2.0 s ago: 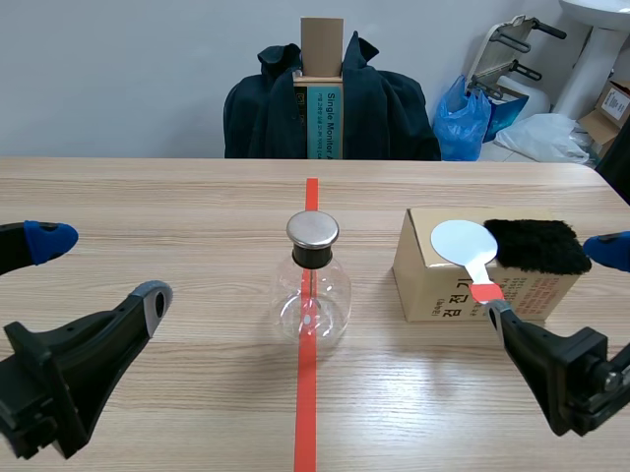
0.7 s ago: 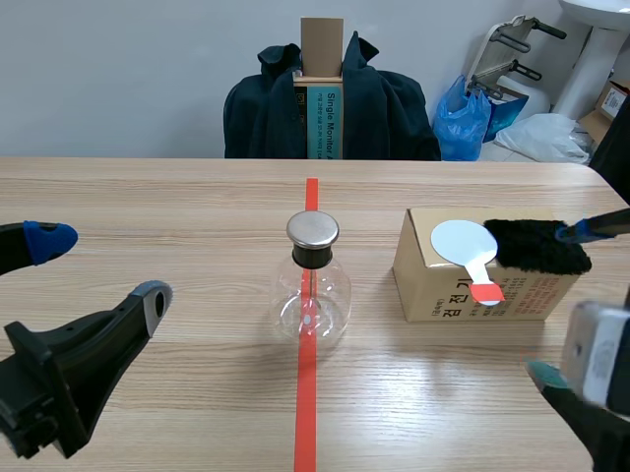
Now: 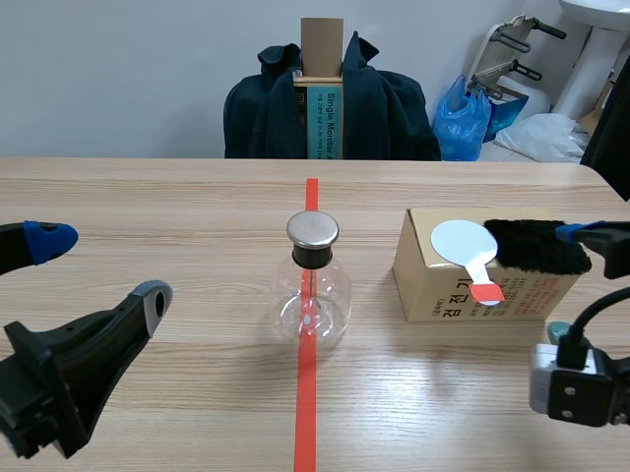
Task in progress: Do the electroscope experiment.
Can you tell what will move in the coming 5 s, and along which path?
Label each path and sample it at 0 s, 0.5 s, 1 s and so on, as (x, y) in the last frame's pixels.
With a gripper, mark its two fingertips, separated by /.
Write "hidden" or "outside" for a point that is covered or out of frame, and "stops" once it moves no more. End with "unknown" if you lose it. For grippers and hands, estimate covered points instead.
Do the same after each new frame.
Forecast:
white round paddle with red-taped handle: (468, 256) (468, 256) (468, 256) (468, 256) (466, 256) (513, 160) (602, 20) hidden hidden hidden (421, 98)
robot's left gripper: (69, 240)/(155, 285) (69, 240)/(155, 285) (69, 240)/(155, 285) (69, 240)/(155, 285) (69, 240)/(155, 285) (69, 240)/(155, 285) (96, 276)/(137, 305) (122, 277)/(122, 277) (217, 309)/(217, 309) (239, 309)/(239, 309) (244, 310)/(244, 310)
robot's right gripper: (555, 323)/(568, 233) (486, 331)/(500, 250) (478, 329)/(490, 251) (480, 306)/(484, 279) (482, 288)/(482, 286) (536, 192)/(537, 190) outside outside outside outside (431, 152)/(432, 150)

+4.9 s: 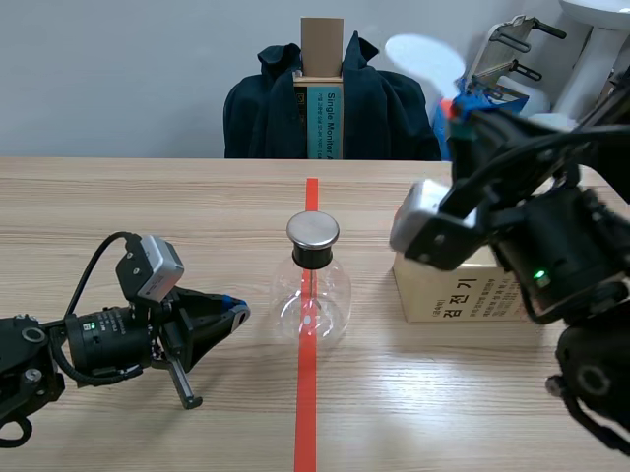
white round paddle with red-taped handle: (431, 71) (379, 208) (352, 213) (318, 229) (334, 221) (384, 205) (404, 202) (365, 214) (326, 227) (349, 215) (431, 167)
robot's right gripper: (459, 107)/(460, 105) (406, 238)/(407, 236) (384, 245)/(385, 243) (359, 261)/(359, 259) (364, 257)/(365, 255) (410, 234)/(411, 233) (426, 230)/(427, 229) (378, 248)/(378, 247) (358, 261)/(358, 260) (378, 248)/(378, 247) (449, 211)/(450, 210)

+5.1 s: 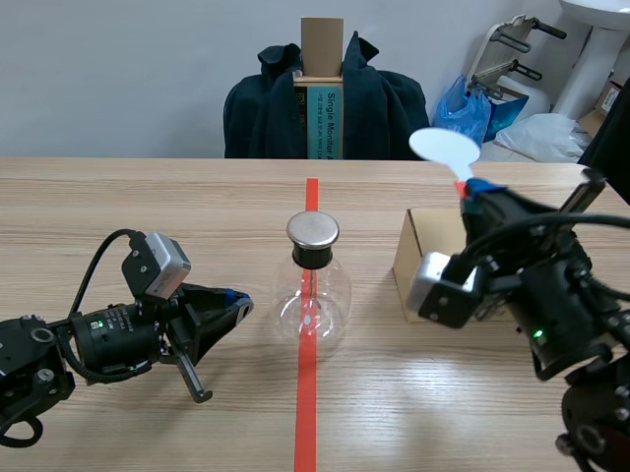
white round paddle with red-taped handle: (450, 156) (547, 106) (624, 66) hidden hidden hidden (553, 248) (553, 251) (553, 258) (567, 259) (543, 259)
robot's left gripper: (247, 303)/(247, 303) (247, 303)/(247, 303) (240, 297)/(240, 297) (108, 268)/(130, 371) (63, 272)/(89, 379) (63, 274)/(90, 379) (63, 274)/(90, 379) (63, 273)/(90, 378) (63, 274)/(90, 378) (63, 272)/(91, 376) (66, 276)/(95, 378)
robot's right gripper: (472, 185)/(473, 183) outside outside outside outside outside (604, 263)/(605, 262) (571, 293)/(573, 291) (574, 294)/(575, 293) (546, 297)/(547, 296) (597, 295)/(598, 293)

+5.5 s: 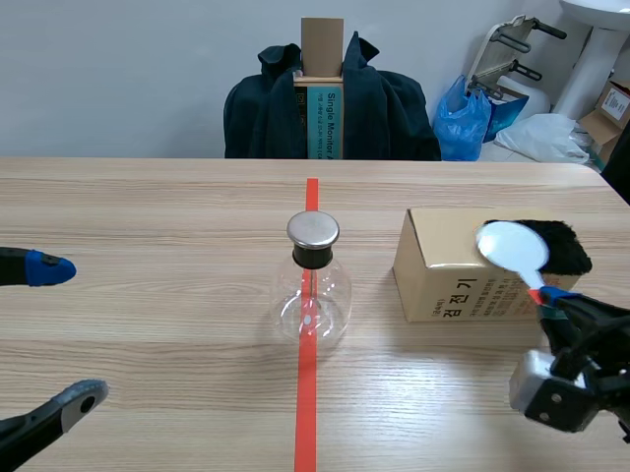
white round paddle with red-taped handle: (518, 259) (563, 257) (520, 258) (559, 253) (541, 253) (558, 217) (626, 72) hidden hidden hidden hidden
robot's left gripper: (66, 276)/(96, 377) (66, 276)/(96, 377) (66, 276)/(96, 377) (66, 276)/(96, 377) (66, 276)/(96, 377) (66, 276)/(96, 377) (66, 278)/(96, 380) (85, 321)/(96, 348) (191, 309)/(191, 309) (228, 307)/(228, 307) (235, 311)/(235, 311)
robot's right gripper: (545, 295)/(546, 294) (570, 293)/(571, 292) (564, 289)/(565, 288) (574, 288)/(575, 287) (557, 289)/(558, 287) (570, 282)/(571, 281) outside outside outside outside (462, 67)/(464, 65)

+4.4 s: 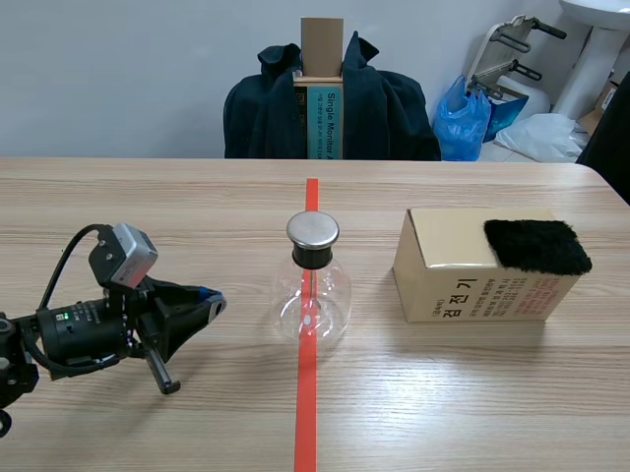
white round paddle with red-taped handle: hidden hidden (386, 159) (364, 180) (342, 201) (320, 221) (348, 212) (377, 202) (368, 206) (335, 217) (318, 227)
robot's left gripper: (221, 301)/(221, 301) (235, 311)/(235, 311) stops
robot's right gripper: outside (502, 11)/(504, 8) (408, 186)/(408, 184) (390, 221)/(391, 219) (372, 224)/(372, 223) (358, 250)/(359, 249) (350, 255)/(351, 254) (393, 232)/(393, 230) (423, 225)/(423, 224) (372, 247)/(372, 245) (358, 260)/(359, 258)

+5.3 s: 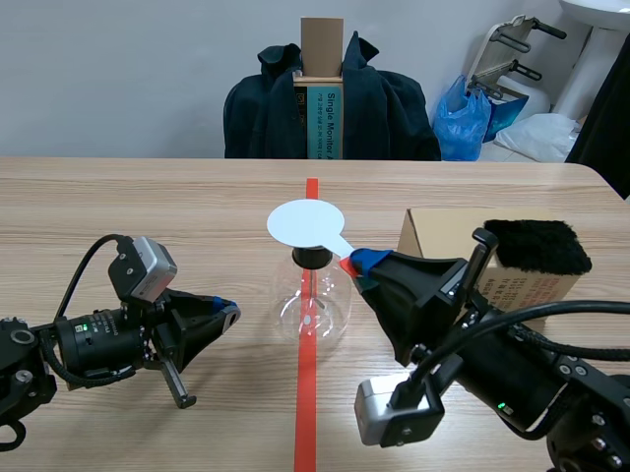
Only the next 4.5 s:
white round paddle with red-taped handle: (315, 232) (337, 225) (359, 217) (361, 217) (334, 228) (325, 232) (327, 231) (329, 230) (342, 223) (384, 205)
robot's right gripper: (357, 262)/(357, 261) (395, 242)/(395, 241) (423, 232)/(423, 231) (379, 251)/(380, 250) (362, 263)/(363, 262) (365, 261)/(365, 260) (365, 261)/(366, 259) (365, 261)/(366, 259) (376, 253)/(377, 252) (420, 229)/(420, 227)

